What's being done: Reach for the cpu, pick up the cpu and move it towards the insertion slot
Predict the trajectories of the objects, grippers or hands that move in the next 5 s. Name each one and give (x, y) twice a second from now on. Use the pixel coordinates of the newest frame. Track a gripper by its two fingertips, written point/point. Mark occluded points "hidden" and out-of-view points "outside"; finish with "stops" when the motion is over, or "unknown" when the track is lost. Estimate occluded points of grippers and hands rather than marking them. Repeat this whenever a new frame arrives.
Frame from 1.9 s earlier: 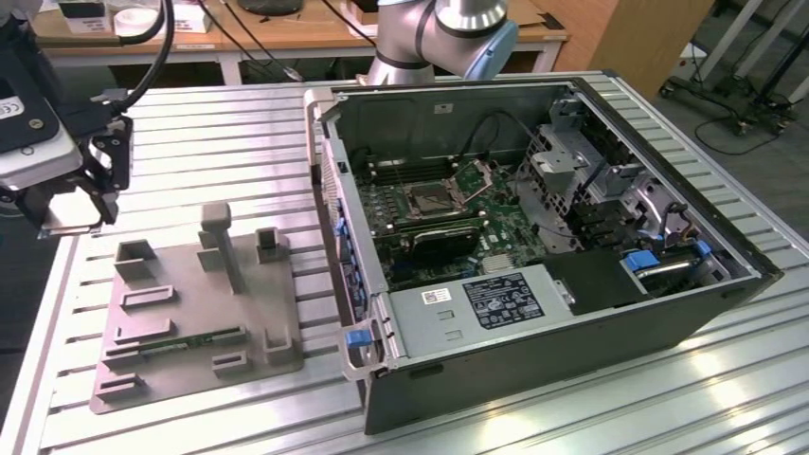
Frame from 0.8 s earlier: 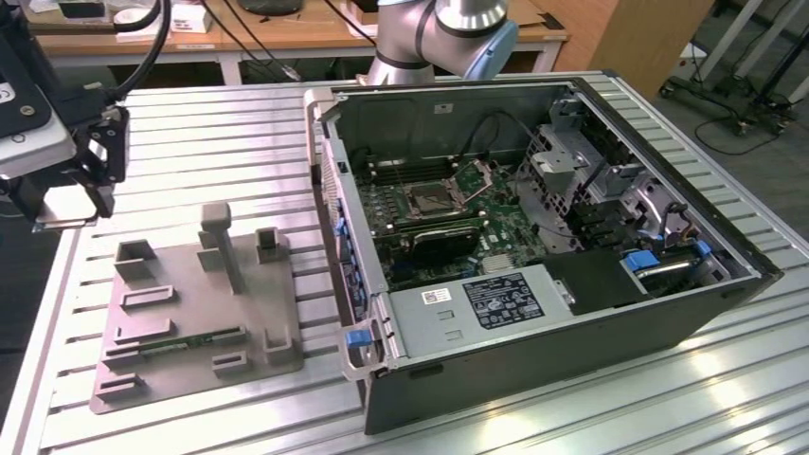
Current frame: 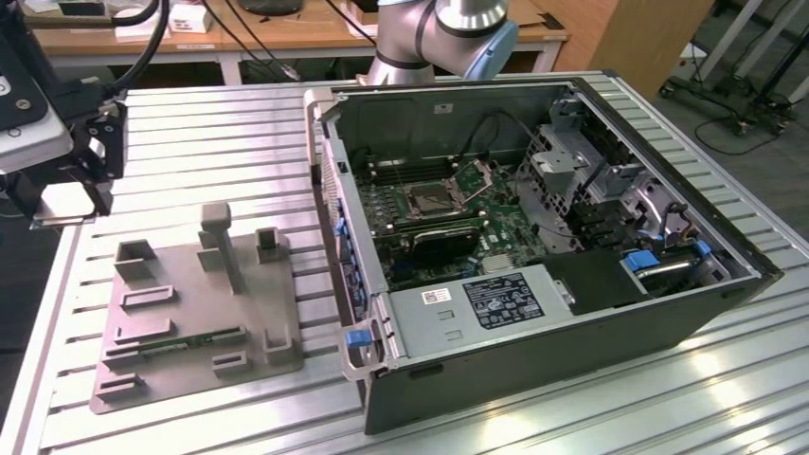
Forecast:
silver square CPU: (64, 202) (63, 200) (61, 198) (60, 196) (58, 193) (57, 192) (55, 190) (54, 188) stops
gripper: (106, 203)/(46, 207) (105, 201)/(44, 205) (104, 199)/(43, 203) (102, 197)/(41, 200) (101, 194)/(39, 198) (99, 191)/(37, 195) (98, 189)/(35, 193) stops

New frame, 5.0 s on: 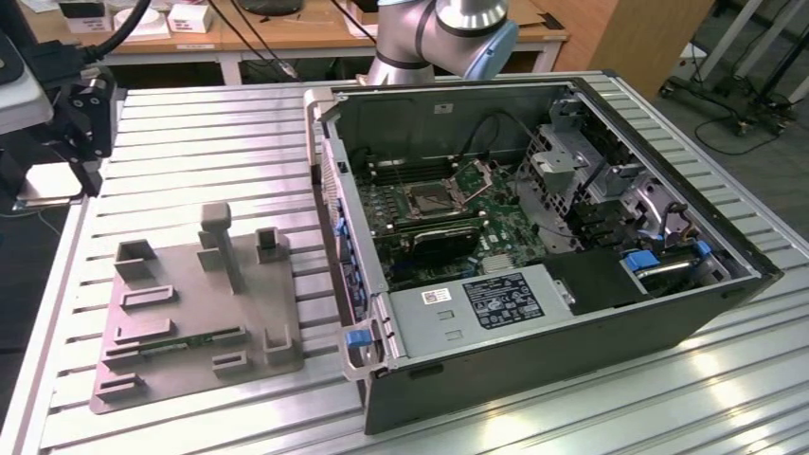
silver square CPU: (49, 183) (47, 180) (45, 177) (43, 174) (41, 172) (39, 169) (37, 166) (35, 162) (34, 159) stops
gripper: (95, 185)/(32, 188) (94, 182)/(30, 185) (92, 179)/(28, 182) (91, 176)/(26, 179) (89, 173)/(23, 176) (88, 171)/(21, 174) (86, 168)/(19, 171) (84, 165)/(17, 168) (83, 162)/(15, 165) (81, 159)/(13, 161) (79, 156)/(10, 158)

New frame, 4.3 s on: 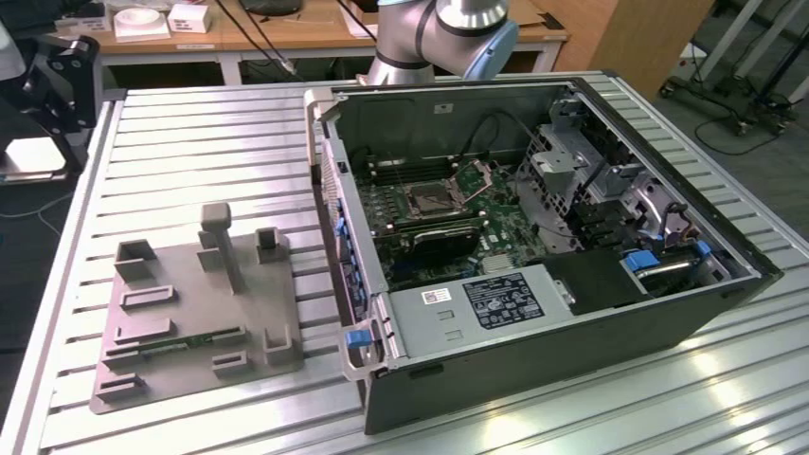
silver square CPU: (33, 157) (33, 155) (32, 154) (32, 153) (32, 151) (35, 150) (40, 150) (42, 150) (45, 150) (48, 150) (52, 150)
gripper: (82, 160)/(14, 163) (80, 157)/(11, 159) (78, 155)/(10, 157) (79, 154)/(10, 156) (82, 154)/(13, 156) (85, 154)/(17, 156) (89, 153)/(20, 156) (92, 153)/(24, 155) (95, 153)/(27, 155) stops

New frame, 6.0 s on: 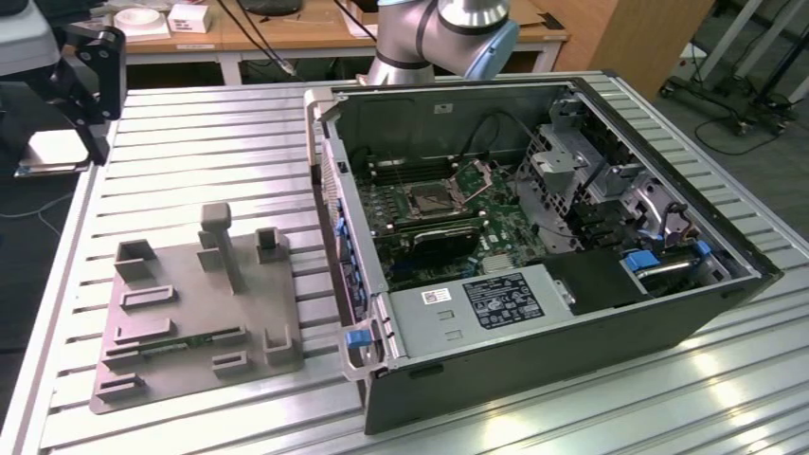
silver square CPU: (56, 149) (60, 149) (65, 149) (69, 149) (73, 148) (78, 148) (81, 148) (83, 148) stops
gripper: (103, 152)/(36, 155) (105, 152)/(38, 155) (111, 152)/(45, 154) (113, 152)/(47, 154) (125, 151)/(59, 153) (126, 151)/(61, 153) (127, 151)/(62, 153) (129, 151)/(63, 153) stops

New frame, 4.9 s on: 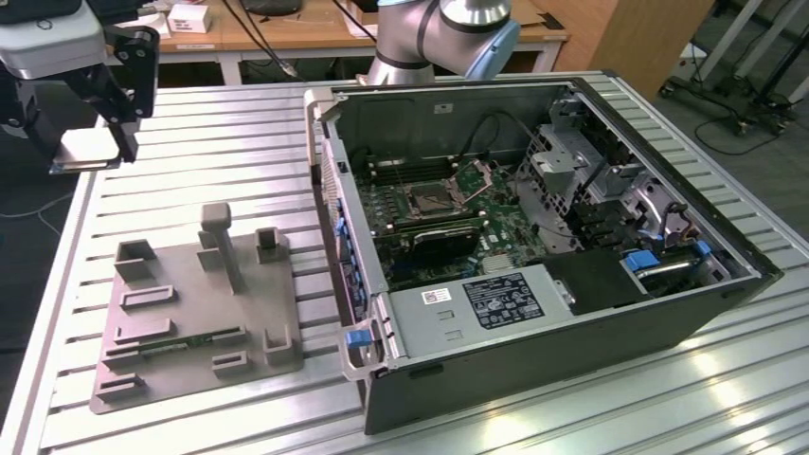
silver square CPU: (87, 148) (90, 148) (91, 148) (93, 148) (97, 147) (99, 147) (101, 147) (103, 147) (104, 147) (109, 145) (114, 144)
gripper: (133, 150)/(68, 152) (135, 150)/(70, 152) (136, 150)/(71, 152) (137, 150)/(72, 152) (143, 150)/(79, 152) (143, 150)/(79, 152) (144, 149)/(80, 151) (147, 149)/(84, 151) (148, 149)/(84, 151) (149, 149)/(86, 151) (162, 146)/(99, 148)

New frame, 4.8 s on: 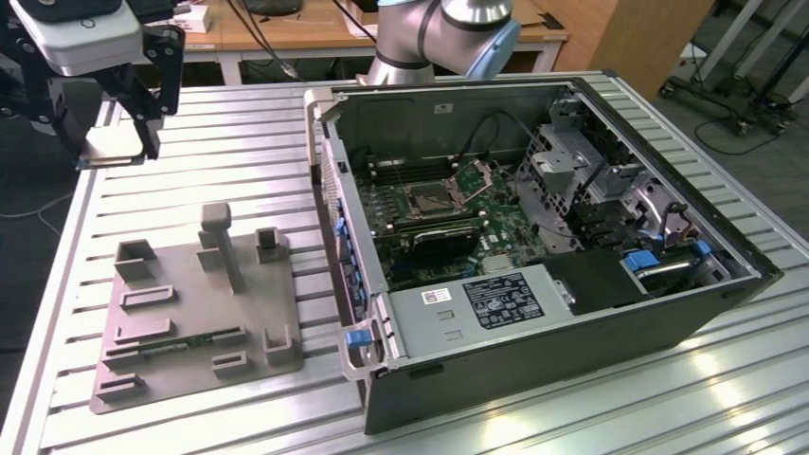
silver square CPU: (113, 144) (115, 143) (118, 143) (120, 142) (122, 141) (125, 140) (130, 140) (135, 140) stops
gripper: (150, 149)/(86, 150) (162, 146)/(100, 148) (163, 146)/(101, 148) (164, 144)/(103, 146) (165, 144)/(103, 146) (167, 144)/(105, 146) (172, 144)/(110, 145) (176, 143)/(115, 145) stops

